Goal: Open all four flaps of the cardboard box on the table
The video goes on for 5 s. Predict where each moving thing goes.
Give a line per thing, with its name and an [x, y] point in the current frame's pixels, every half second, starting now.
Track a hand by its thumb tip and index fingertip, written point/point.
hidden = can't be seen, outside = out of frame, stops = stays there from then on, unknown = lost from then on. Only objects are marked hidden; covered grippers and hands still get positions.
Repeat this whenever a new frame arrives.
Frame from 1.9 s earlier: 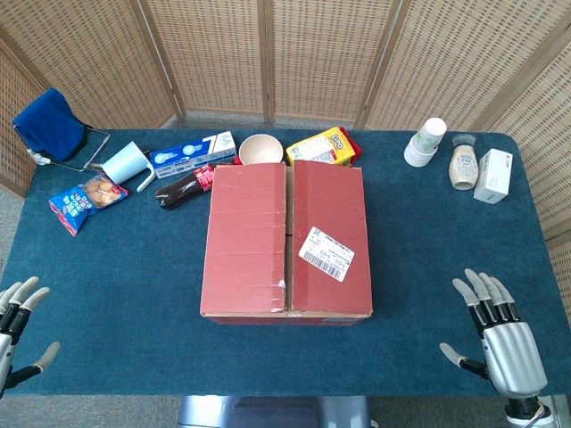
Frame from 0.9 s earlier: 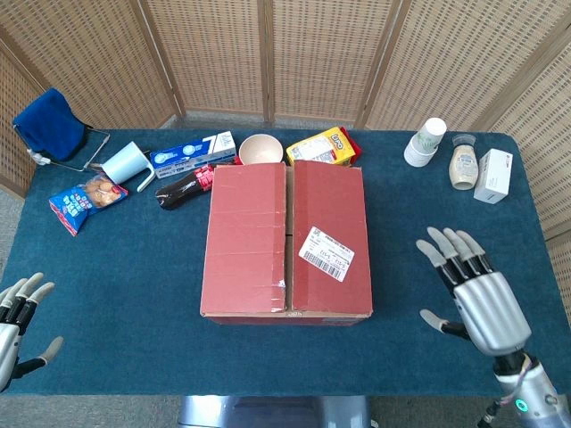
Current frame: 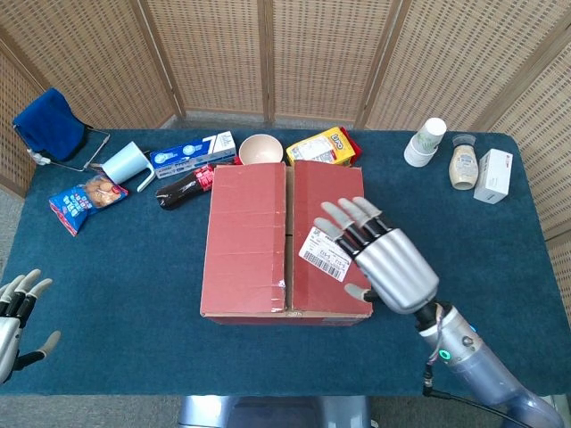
right robot hand: [347, 287]/[316, 221] [323, 280]/[281, 218] [296, 280]/[245, 223] [287, 276]/[231, 220] [287, 273]/[228, 219] [292, 270]/[235, 218] [301, 267]/[251, 213] [308, 267]/[264, 211] [293, 276]/[237, 229] [297, 275]/[248, 229] [301, 276]/[254, 230]

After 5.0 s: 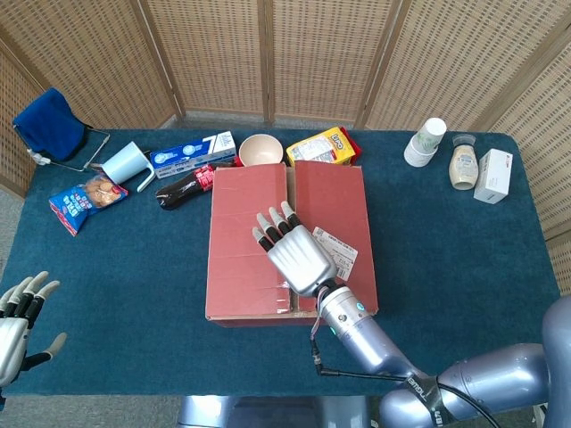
red cardboard box: [290, 243] [290, 243] [290, 243] [290, 243] [291, 243] [293, 243] [294, 243] [292, 243] [297, 242] [304, 240] [312, 241]
right robot hand: [301, 276]/[254, 230] [297, 276]/[245, 235] [294, 279]/[235, 242] [296, 278]/[240, 244] [306, 271]/[252, 241] [321, 262]/[268, 232] [344, 248]/[293, 218] [362, 235]/[315, 203] [382, 225]/[340, 192] [399, 220]/[359, 186] [409, 224]/[367, 191]

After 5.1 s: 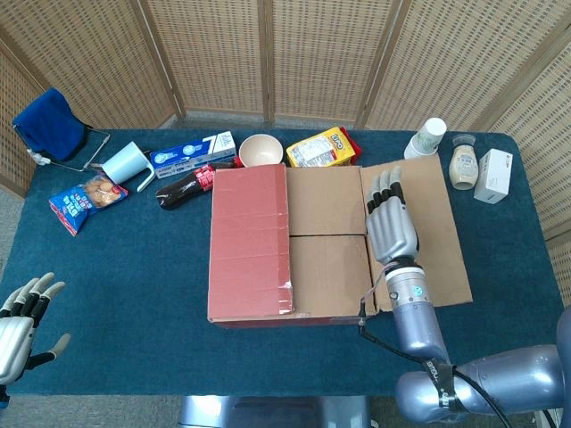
red cardboard box: [314, 241] [302, 245] stops
left robot hand: [69, 336]/[63, 284] [68, 335]/[63, 283] [74, 317]/[70, 265] [115, 292]/[123, 244] [188, 285]/[213, 243] [259, 296]/[292, 256] [296, 301]/[327, 257] [313, 305]/[337, 263] [316, 309]/[335, 269] [309, 311]/[325, 270] [291, 310]/[304, 267]
right robot hand: [410, 226]/[368, 193] [397, 236]/[358, 195] [398, 245]/[371, 185] [431, 271]/[433, 206] [462, 300]/[484, 235] [478, 314]/[509, 250] [484, 315]/[515, 251] [486, 315]/[519, 251] [487, 315]/[519, 251] [486, 316]/[518, 252] [482, 318]/[514, 253]

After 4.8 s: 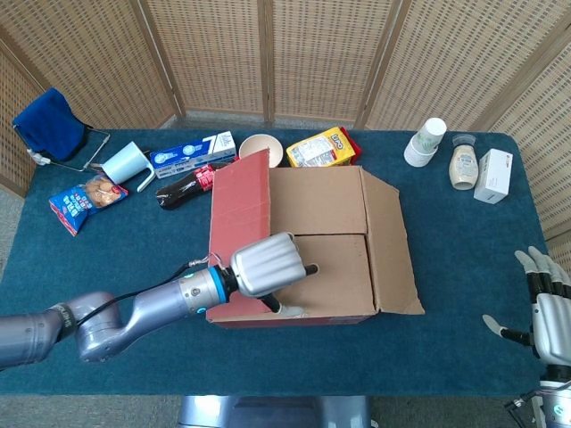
red cardboard box: [305, 243] [303, 243] [291, 242] [277, 243] stops
left robot hand: [302, 311]/[317, 269] [274, 309]/[285, 263] [233, 300]/[239, 254] [195, 296]/[194, 251] [181, 293]/[179, 254] [169, 290]/[166, 256] [167, 285]/[165, 252] [206, 287]/[206, 249] [251, 290]/[254, 250] [273, 294]/[276, 255] [277, 293]/[278, 254]
right robot hand: [484, 317]/[517, 252] [479, 319]/[509, 254] [476, 320]/[503, 255] [472, 322]/[498, 257] [471, 322]/[496, 258] [469, 323]/[493, 259] [467, 325]/[490, 260] stops

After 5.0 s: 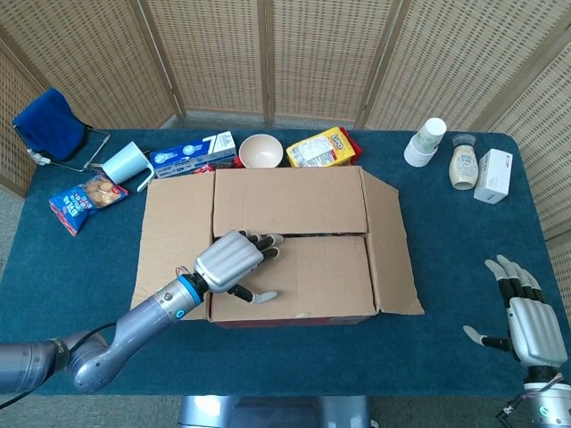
red cardboard box: [281, 246] [281, 245] [276, 241] [272, 239] [272, 238] [273, 234] stops
left robot hand: [277, 293]/[278, 254] [275, 290]/[277, 251] [272, 277]/[274, 236] [270, 252]/[272, 209] [274, 217]/[276, 170] [273, 180]/[272, 133] [266, 159]/[264, 114] [260, 155]/[257, 111] [250, 158]/[245, 115] [217, 173]/[213, 129] [220, 202]/[222, 161]
right robot hand: [465, 327]/[486, 261] [464, 329]/[485, 262] [463, 330]/[483, 263] [462, 330]/[482, 264] [461, 331]/[479, 264] [459, 332]/[477, 265] [459, 332]/[475, 266] [459, 331]/[475, 265] [458, 332]/[474, 265] [455, 334]/[471, 267] [453, 335]/[468, 268]

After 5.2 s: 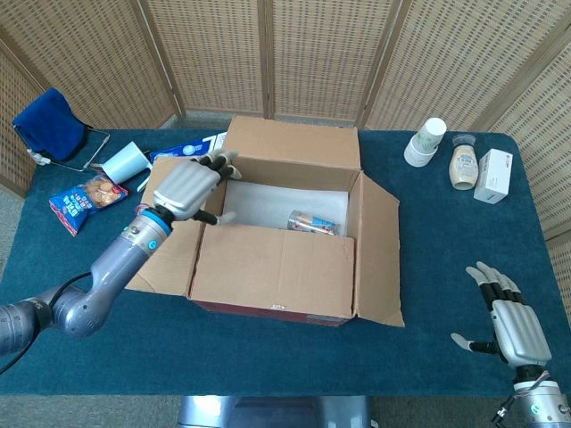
red cardboard box: [274, 231] [274, 231] [274, 231] [274, 231] [274, 231] [274, 231] [273, 237] [272, 251] stops
left robot hand: [235, 215]/[239, 176] [272, 240]/[276, 207] [281, 251]/[280, 223] [277, 255]/[276, 226] [290, 262]/[294, 232] [300, 289]/[309, 259] [300, 319]/[312, 292] [292, 348]/[307, 328] [281, 330]/[293, 307] [259, 317]/[266, 292] [260, 320]/[263, 296]

